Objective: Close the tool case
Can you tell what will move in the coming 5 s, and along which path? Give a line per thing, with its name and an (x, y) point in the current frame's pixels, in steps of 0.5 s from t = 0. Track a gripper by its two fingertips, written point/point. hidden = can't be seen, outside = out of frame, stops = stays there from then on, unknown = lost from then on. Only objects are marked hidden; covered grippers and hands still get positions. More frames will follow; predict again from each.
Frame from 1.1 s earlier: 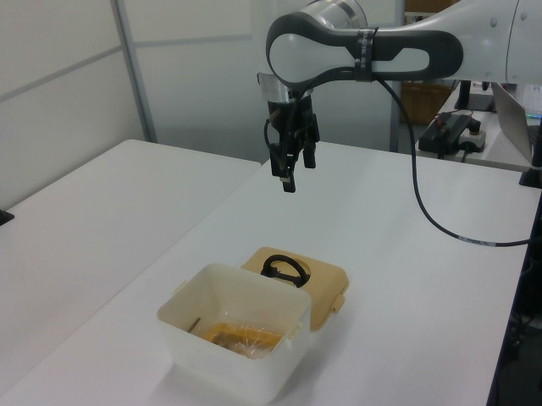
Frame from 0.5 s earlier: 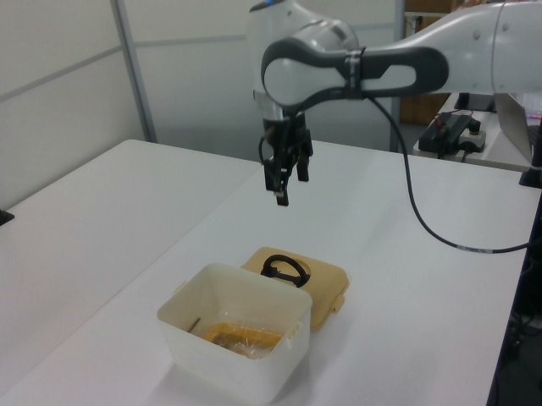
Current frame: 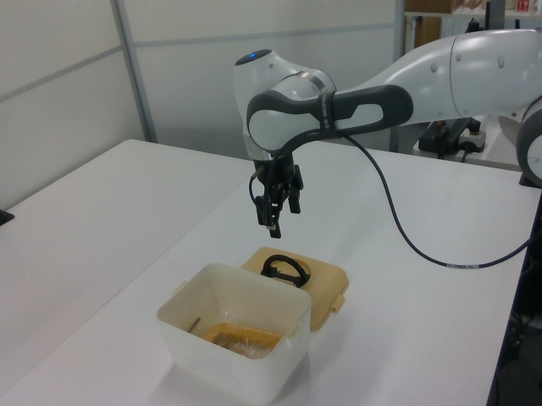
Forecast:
tan tool case lid with black handle: (290, 286) (290, 286) (290, 286) (290, 286) (289, 278) (297, 242) (291, 216) (273, 233) (258, 257) (247, 284) (238, 298)
gripper: (296, 214)/(277, 237) (291, 237)/(271, 260) (289, 251)/(270, 273) (287, 266)/(278, 277) (284, 260)/(282, 262) (300, 217)/(298, 219) (298, 187)/(295, 189) (278, 204)/(275, 206) (260, 229)/(257, 232) (247, 256)/(244, 259) (239, 265)/(236, 268)

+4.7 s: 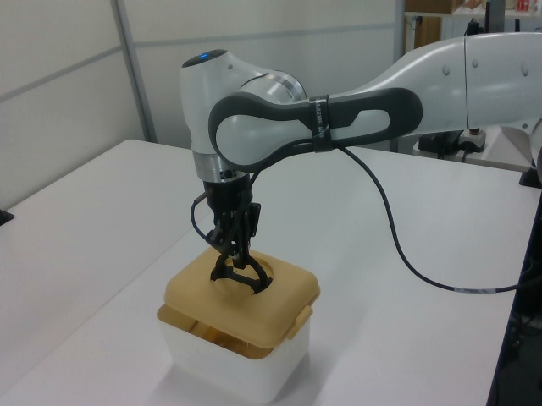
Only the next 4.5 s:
tan tool case lid with black handle: (242, 295) (235, 299) (235, 303) stops
gripper: (243, 264)/(240, 267) (237, 267)/(234, 271) (234, 275)/(230, 279) (240, 266)/(221, 283) (244, 245)/(214, 272) (265, 218)/(235, 245) (307, 171)/(282, 195) (335, 143)/(311, 163) (343, 138)/(318, 158) (343, 139)/(318, 158)

